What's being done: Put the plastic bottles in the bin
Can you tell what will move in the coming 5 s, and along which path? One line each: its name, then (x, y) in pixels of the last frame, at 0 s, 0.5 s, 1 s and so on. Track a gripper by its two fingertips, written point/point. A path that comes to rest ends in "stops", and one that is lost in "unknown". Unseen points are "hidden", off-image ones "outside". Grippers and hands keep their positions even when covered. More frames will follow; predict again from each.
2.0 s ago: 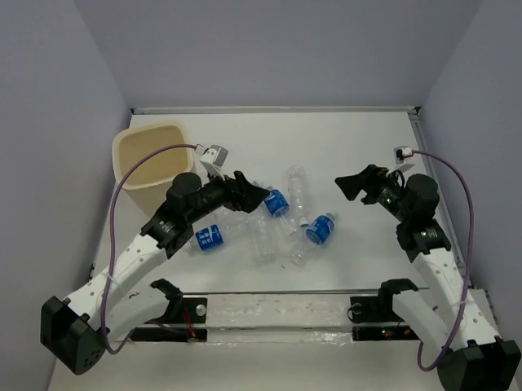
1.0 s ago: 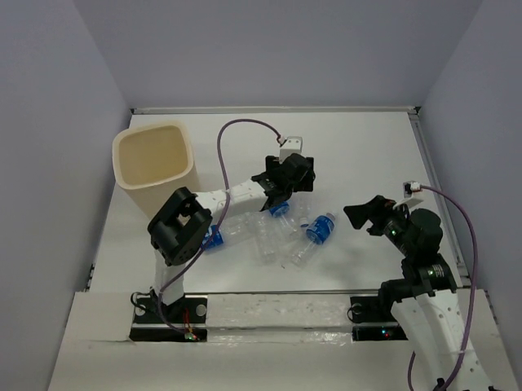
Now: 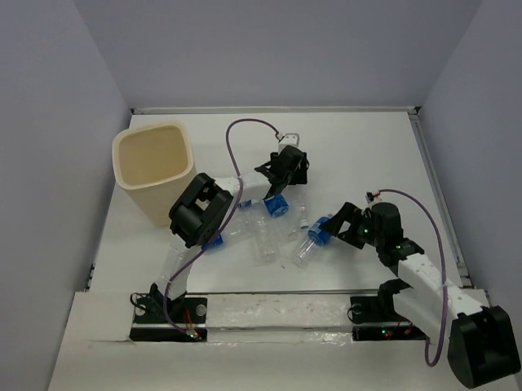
clear unlabeled bottle: (299, 195) (299, 186) (280, 148) (176, 120) (144, 140) hidden hidden hidden hidden hidden hidden
blue-labeled bottle: (313, 239) (312, 238) (314, 233) (323, 218) (314, 208) (266, 191) (202, 153) (175, 169) (170, 173) stops
robot's left gripper: (286, 174)/(304, 175) (288, 158)/(307, 159) (273, 121)/(294, 119) (124, 98)/(146, 82) (87, 137)/(107, 117) (114, 129)/(146, 110) (132, 173)/(159, 171) (145, 188)/(171, 190) (200, 188)/(221, 194) (220, 205)/(241, 203) (235, 236)/(260, 236)
robot's right gripper: (319, 225)/(336, 234) (313, 218)/(328, 228) (317, 216)/(329, 225) (329, 202)/(339, 208) (326, 191)/(336, 194) (266, 175)/(279, 171) (193, 117)/(209, 108) (154, 128)/(177, 114) (216, 143)/(228, 136) (274, 189)/(296, 182) (272, 206)/(292, 199)

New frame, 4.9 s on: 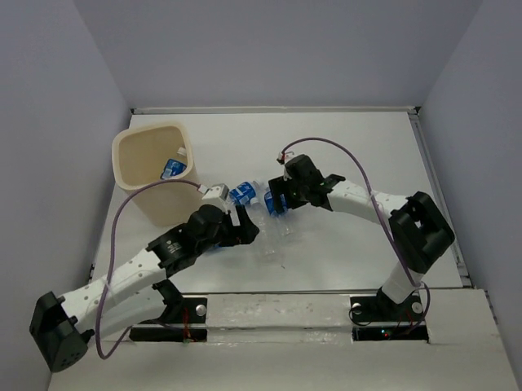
blue-labeled bottle: (280, 213) (284, 210) (228, 167) (172, 125) (152, 158) (143, 169) (151, 167) (153, 166) (153, 166) (153, 166) hidden
clear unlabeled bottle: (263, 231) (263, 231) (263, 231) (263, 231) (263, 231) (263, 231) (263, 231) (269, 227) (273, 216) (238, 146) (101, 98)
robot's left gripper: (233, 230)/(257, 229) (239, 234)/(264, 234) (220, 209)/(242, 209) (161, 201)/(181, 199) (164, 205)/(185, 204) (232, 219)/(259, 220) (253, 227)/(279, 227) (259, 225)/(285, 226) (269, 219)/(288, 221) (246, 157)/(268, 157) (103, 115)/(128, 99)
robot's right gripper: (274, 207)/(293, 199) (274, 204)/(287, 199) (257, 152)/(273, 146) (157, 110)/(172, 100) (137, 142)/(156, 126) (259, 129)/(272, 123) (292, 191)/(308, 185) (302, 207)/(320, 201) (306, 209)/(324, 204) (307, 213)/(323, 207) (299, 224)/(312, 216)

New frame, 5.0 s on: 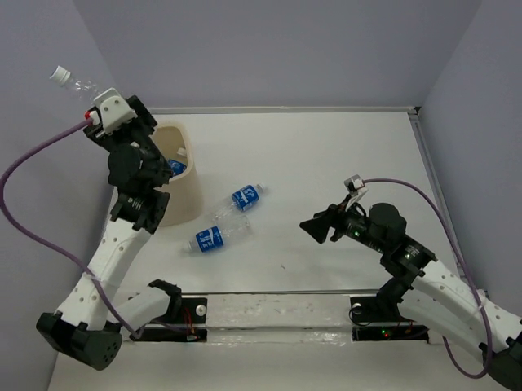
clear unlabeled bottle: (100, 98) (132, 128) (150, 169) stops
blue-labeled bottle: (218, 235) (218, 235) (218, 235) (218, 236) (218, 240) (217, 246) (184, 187) (157, 126) (150, 147) (153, 152) (153, 152)
robot's left gripper: (103, 115)/(128, 99) (126, 139)/(148, 129) (123, 144)/(155, 127) (140, 140)/(174, 130) (133, 162)/(165, 154) (135, 165)/(166, 158) (92, 179)/(117, 174) (96, 189)/(119, 183) (96, 189)/(120, 183) (124, 170)/(152, 166) (219, 167)/(245, 175)
robot's right gripper: (299, 224)/(312, 216) (287, 234)/(298, 226) (253, 232)/(268, 218) (213, 244)/(220, 219) (207, 253)/(209, 226) (206, 260)/(207, 240) (173, 196)/(185, 172) (135, 123)/(152, 105) (125, 141)/(146, 119) (171, 144)/(187, 124) (270, 171)/(278, 166)

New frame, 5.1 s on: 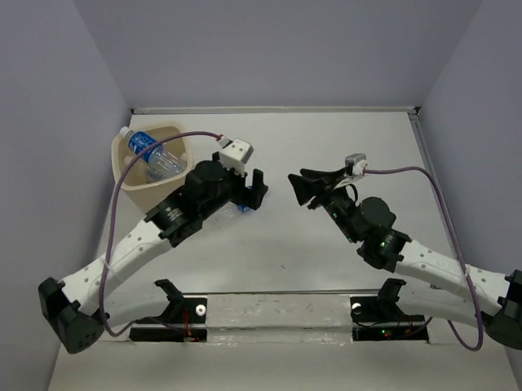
blue-labeled bottle: (237, 205) (237, 205) (240, 209) (249, 188) (143, 118) (144, 133) (139, 136) (145, 144) (144, 152) (135, 160) (133, 162)
robot's left gripper: (240, 174)/(265, 186) (246, 181)/(269, 195) (238, 191)/(257, 204) (251, 173)/(270, 182) (122, 98)/(148, 89) (123, 127)/(144, 114) (111, 119)/(133, 106) (111, 127)/(133, 114) (108, 147)/(136, 128) (103, 131)/(131, 109) (113, 153)/(141, 138)
robot's right gripper: (288, 175)/(299, 170) (314, 208)/(333, 205) (313, 216)/(332, 212) (314, 217)/(333, 212) (302, 223)/(320, 215) (299, 228)/(316, 219) (293, 232)/(309, 221) (295, 234)/(310, 221) (292, 237)/(306, 223) (293, 237)/(306, 223) (296, 226)/(306, 214)

